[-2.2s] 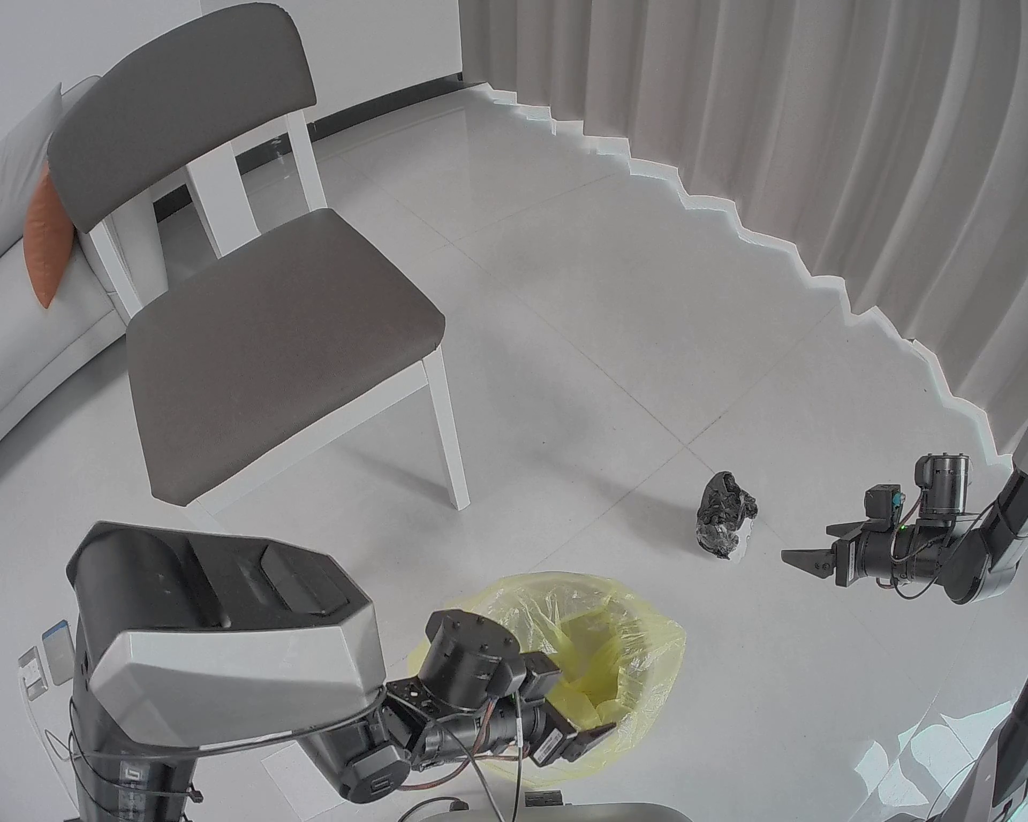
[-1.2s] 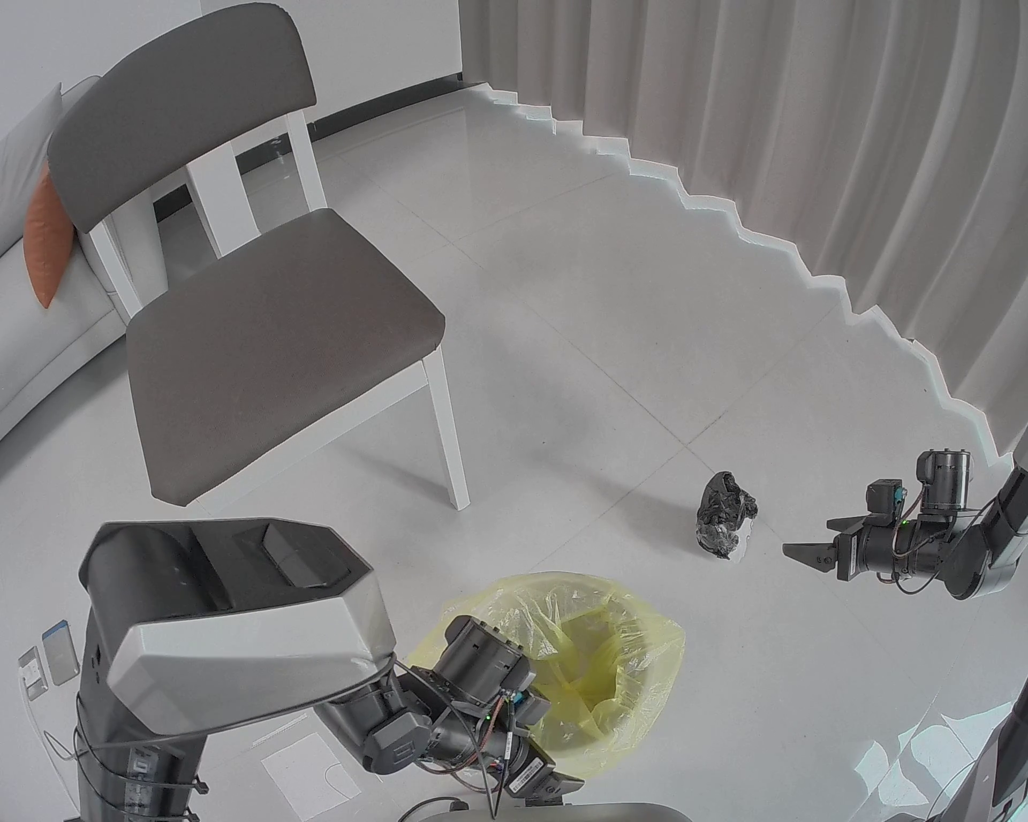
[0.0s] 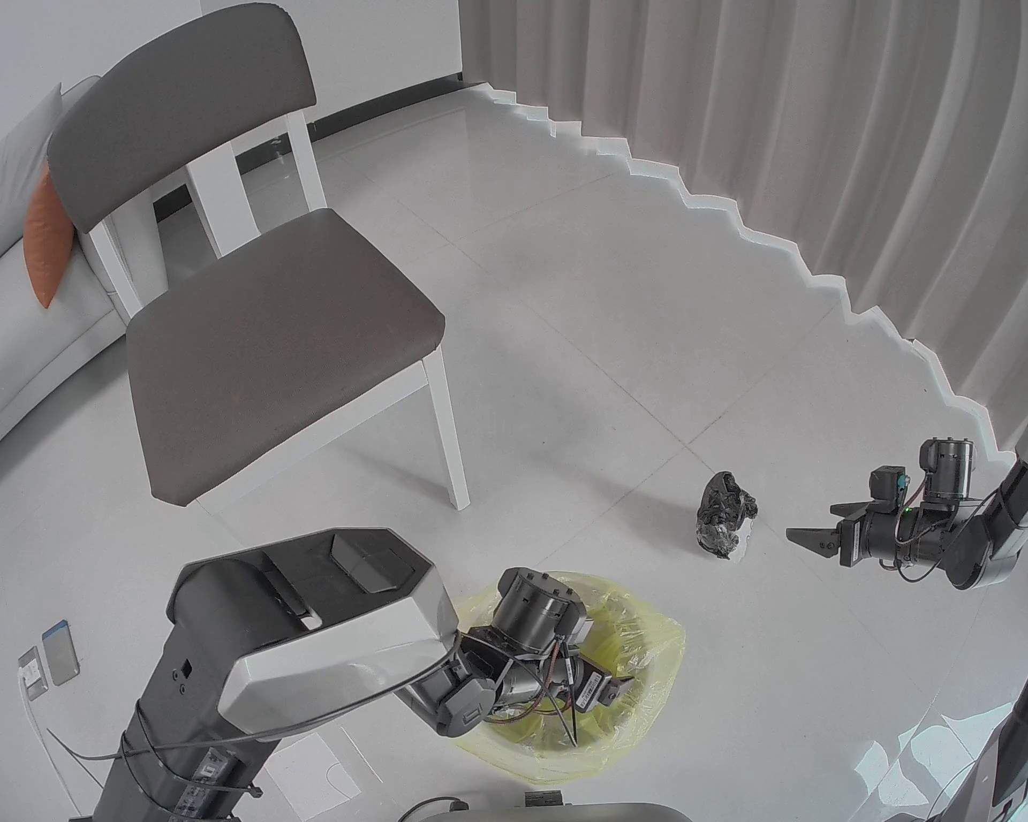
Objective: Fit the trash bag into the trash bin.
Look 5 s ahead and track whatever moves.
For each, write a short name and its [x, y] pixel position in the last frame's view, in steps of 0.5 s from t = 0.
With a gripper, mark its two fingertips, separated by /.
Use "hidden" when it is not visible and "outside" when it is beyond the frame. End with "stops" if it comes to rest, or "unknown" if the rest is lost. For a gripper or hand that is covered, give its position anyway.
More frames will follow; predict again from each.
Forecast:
robot's left gripper: [569, 644]/[629, 683] [528, 625]/[589, 662] [568, 634]/[628, 676] [634, 659]/[693, 702] [669, 672]/[729, 712] [637, 672]/[704, 711] [600, 648]/[675, 686] [538, 592]/[614, 632] [476, 558]/[551, 600] [472, 564]/[546, 605] [457, 559]/[531, 598]
robot's right gripper: [792, 530]/[834, 510] [796, 527]/[838, 508] [803, 527]/[845, 508] [813, 524]/[855, 506] [819, 520]/[861, 502] [820, 513]/[862, 496] [759, 499]/[804, 482] [687, 539]/[735, 516] [662, 593]/[709, 567] [675, 607]/[723, 575] [667, 632]/[713, 594]

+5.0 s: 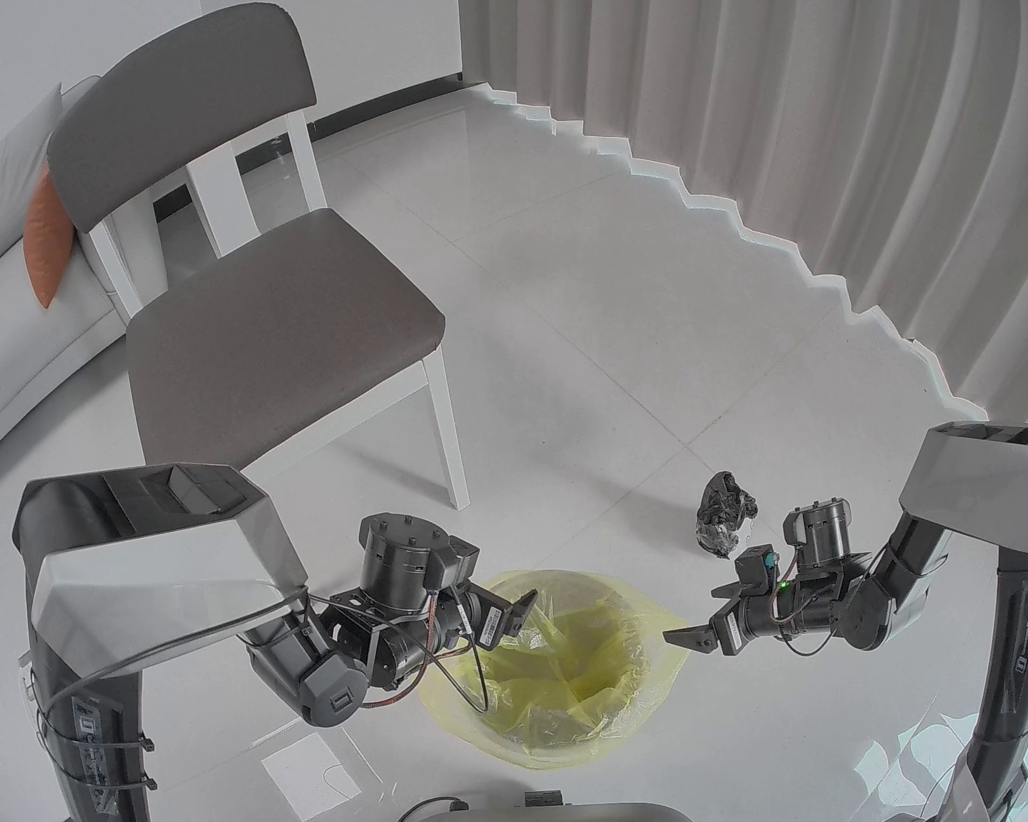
yellow trash bag: [554, 668] [551, 668] [548, 670] [542, 672] [542, 675] [548, 674] [548, 676] [548, 679] [554, 691] stops
robot's left gripper: [457, 559]/[531, 598] [449, 553]/[523, 592] [446, 552]/[520, 591] [449, 550]/[523, 588] [436, 555]/[509, 593] [411, 561]/[483, 602] [411, 541]/[484, 585] [410, 542]/[484, 581] [413, 552]/[488, 592] [409, 553]/[484, 594] [403, 557]/[478, 598]
robot's right gripper: [667, 632]/[713, 594] [677, 621]/[684, 615] [662, 617]/[664, 615] [643, 620]/[646, 618] [659, 634]/[701, 600] [727, 575]/[768, 544] [737, 532]/[776, 498] [740, 534]/[778, 501] [743, 522]/[781, 491] [732, 512]/[768, 483] [719, 519]/[753, 492]

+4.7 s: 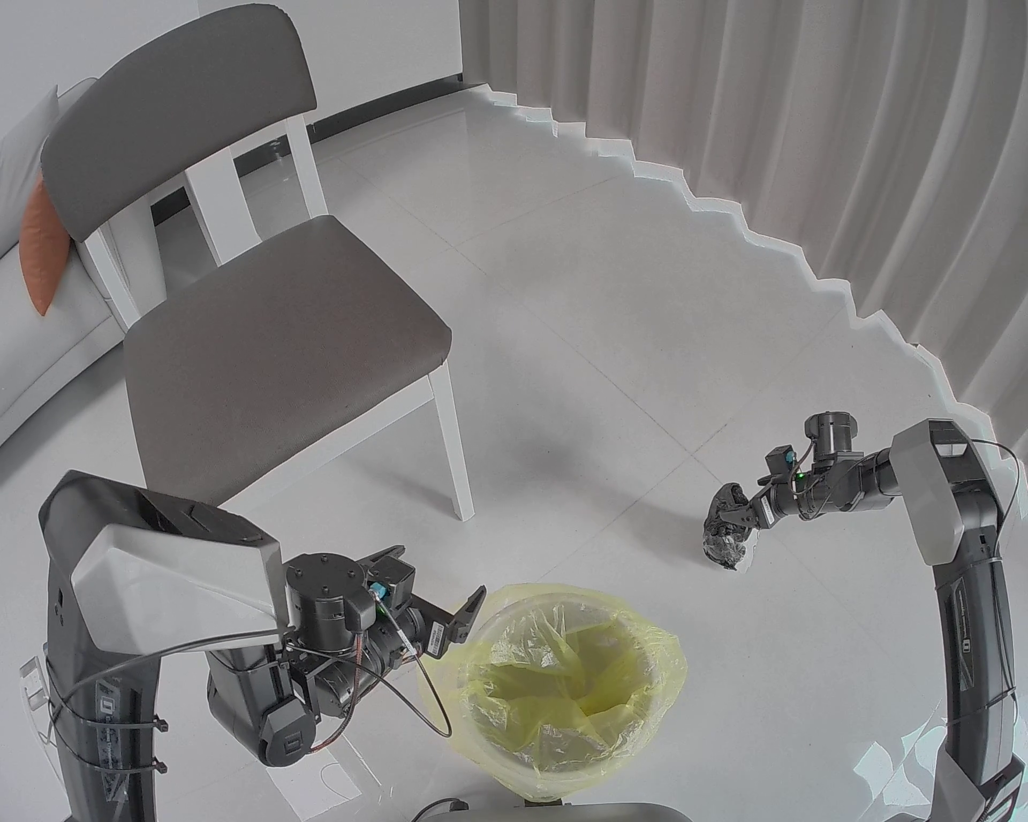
crumpled black plastic bag: [731, 528] [726, 528] [708, 533] [682, 541] [651, 565] [605, 651] [583, 672] [570, 679] [568, 694] stops
robot's left gripper: [406, 554]/[482, 594] [402, 558]/[477, 599] [403, 557]/[478, 597] [401, 557]/[478, 597] [403, 545]/[483, 588] [385, 542]/[468, 589] [374, 532]/[459, 583] [371, 552]/[454, 605] [372, 578]/[451, 642] [376, 590]/[452, 659] [384, 575]/[460, 640]
robot's right gripper: [726, 512]/[762, 483] [729, 520]/[740, 511] [741, 495]/[743, 493] [756, 441]/[758, 439] [687, 561]/[688, 555] [630, 644]/[632, 638] [575, 662]/[577, 658] [571, 652]/[572, 649] [556, 666]/[558, 662] [566, 692]/[567, 689] [558, 675]/[560, 672]

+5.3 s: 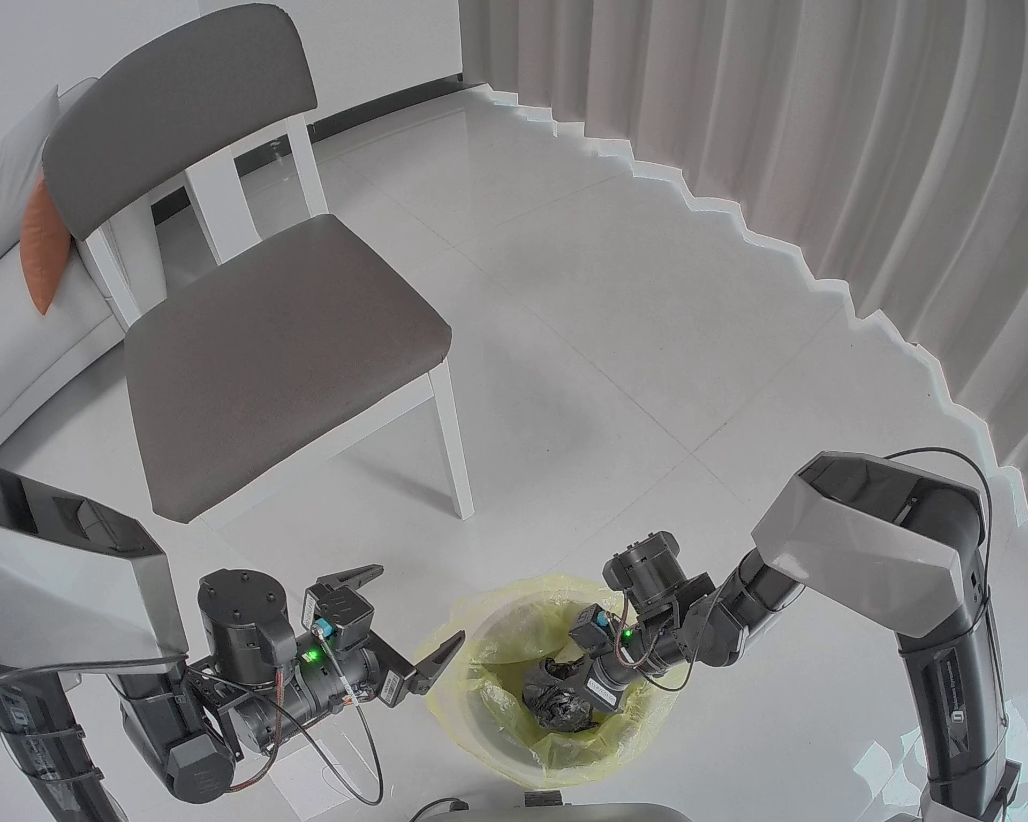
crumpled black plastic bag: [559, 695] [551, 706] [542, 719] stops
robot's left gripper: [384, 574]/[460, 639] [383, 571]/[459, 636] [381, 575]/[457, 638] [369, 602]/[431, 656] [385, 623]/[436, 676] [410, 597]/[458, 649] [327, 569]/[386, 620] [264, 521]/[343, 564] [178, 547]/[261, 599] [81, 647]/[153, 710] [33, 665]/[101, 709]
robot's right gripper: [557, 681]/[559, 678] [544, 709]/[570, 656] [551, 711]/[579, 650] [642, 578]/[681, 519] [773, 484]/[811, 447] [798, 484]/[834, 446] [804, 507]/[842, 467] [888, 520]/[932, 466] [993, 642]/outside [970, 727]/[1012, 644] [947, 735]/[998, 659]

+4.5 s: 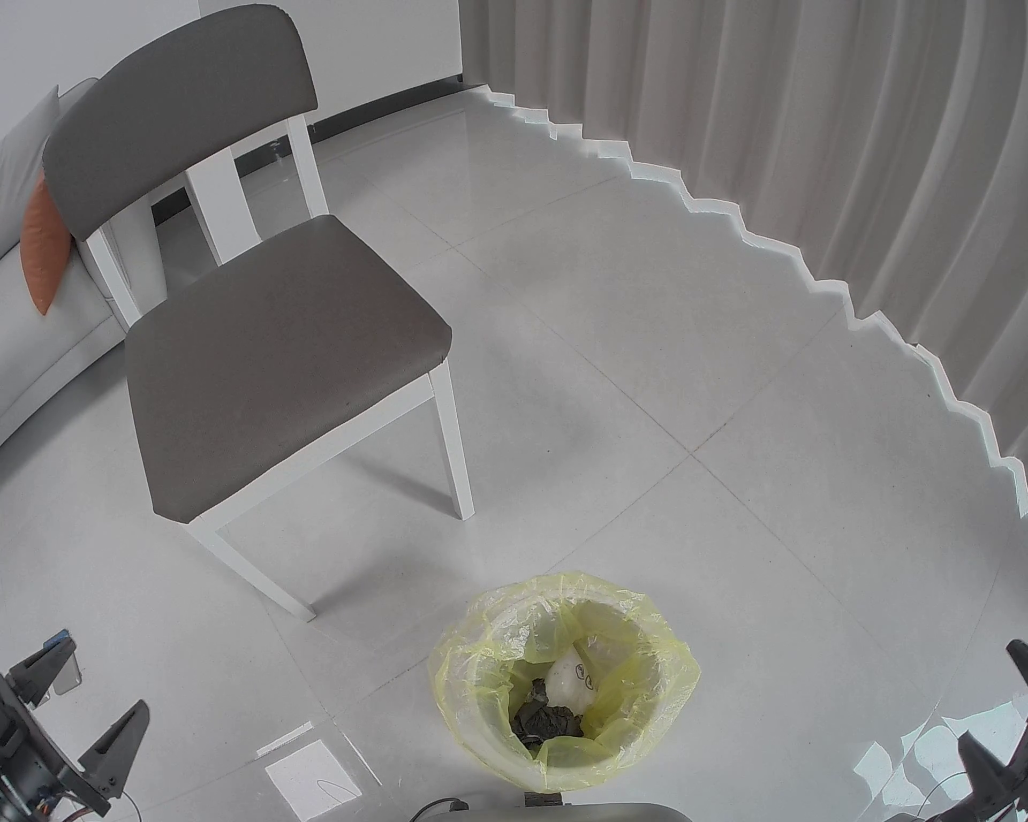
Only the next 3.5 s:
robot's left gripper: [81, 647]/[153, 710] [33, 665]/[101, 709] [27, 681]/[95, 704] [56, 694]/[129, 731] stops
robot's right gripper: [970, 727]/[1012, 644] [947, 735]/[998, 659] [951, 725]/[1007, 651] [971, 691]/[1027, 638] [962, 704]/[1019, 644] [971, 693]/[1019, 645] [989, 668]/outside [970, 688]/[1024, 651]

